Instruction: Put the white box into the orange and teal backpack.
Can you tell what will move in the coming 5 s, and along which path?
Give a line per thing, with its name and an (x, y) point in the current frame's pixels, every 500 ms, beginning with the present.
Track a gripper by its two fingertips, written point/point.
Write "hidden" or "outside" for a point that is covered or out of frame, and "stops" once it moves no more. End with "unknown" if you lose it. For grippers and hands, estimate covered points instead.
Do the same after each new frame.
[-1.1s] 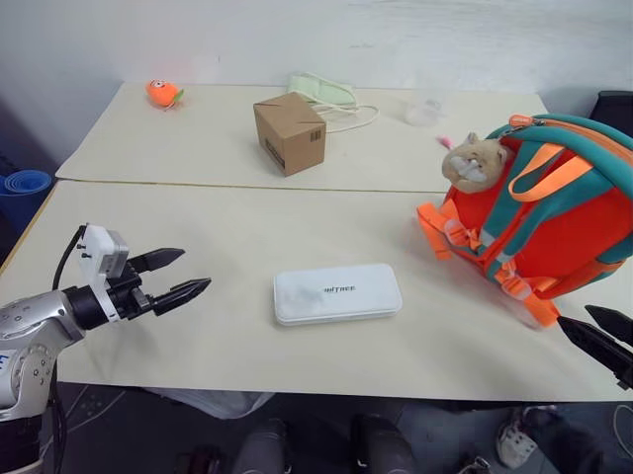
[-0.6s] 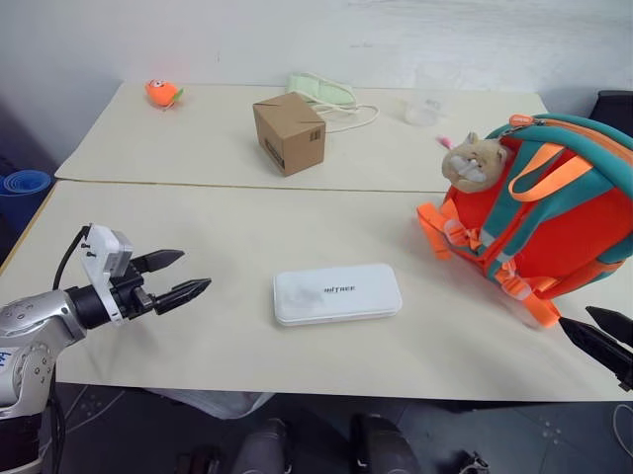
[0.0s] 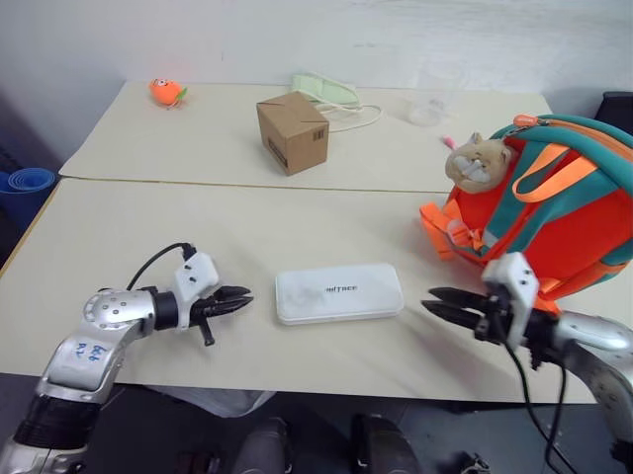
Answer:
white flat box: (338, 293) (338, 293) (339, 293) (341, 292) (345, 285) (336, 272) (321, 245) (305, 219) (298, 199) (319, 203) (340, 207)
orange and teal backpack: (546, 209) (546, 209) (546, 209) (546, 209) (546, 209) (546, 209) (546, 209) (546, 209) (539, 216) (521, 234) (504, 251)
beige plush hamster keychain: (474, 164) (474, 164) (474, 164) (474, 164) (474, 164) (474, 164) (473, 163) (471, 161) (465, 173) (454, 207) (443, 242)
left gripper: (254, 298)/(251, 290) (273, 292)/(272, 289) (271, 289)/(267, 288) (278, 291)/(270, 292) (319, 294)/(311, 295) (315, 280)/(309, 283) (299, 261)/(292, 262) (283, 241)/(276, 241) (276, 226)/(269, 223) (289, 232)/(285, 222) (303, 238)/(300, 221)
right gripper: (420, 301)/(427, 290) (400, 286)/(402, 283) (400, 292)/(402, 289) (403, 297)/(405, 294) (407, 298)/(409, 295) (415, 310)/(418, 307) (436, 275)/(439, 272) (456, 240)/(460, 236) (463, 241)/(467, 236) (472, 278)/(479, 270) (481, 316)/(490, 303)

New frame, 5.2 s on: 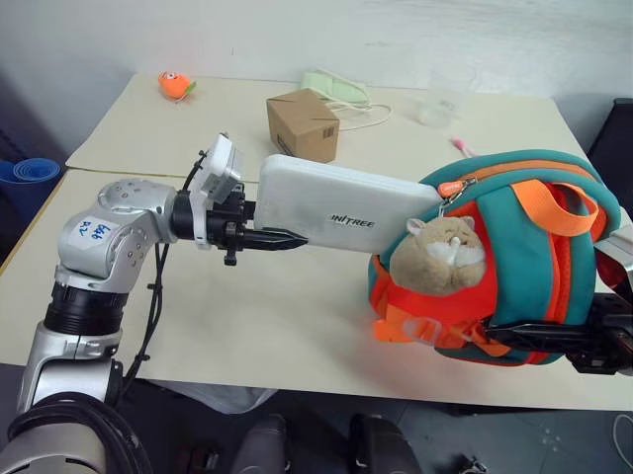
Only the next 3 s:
orange and teal backpack: (497, 258) (492, 249) (488, 244) (491, 246) (483, 249) (476, 250) (481, 249)
beige plush hamster keychain: (438, 256) (421, 247) (403, 237) (398, 211) (357, 204) (323, 246) (335, 263)
left gripper: (309, 240)/(307, 221) (335, 237)/(329, 205) (369, 239)/(358, 192) (394, 236)/(387, 193) (350, 222)/(350, 204) (307, 249)/(308, 230) (276, 247)/(268, 215)
right gripper: (485, 331)/(494, 317) (459, 320)/(469, 310) (434, 314)/(444, 306) (432, 313)/(441, 306) (438, 319)/(447, 311) (463, 317)/(471, 306) (563, 296)/(569, 270)

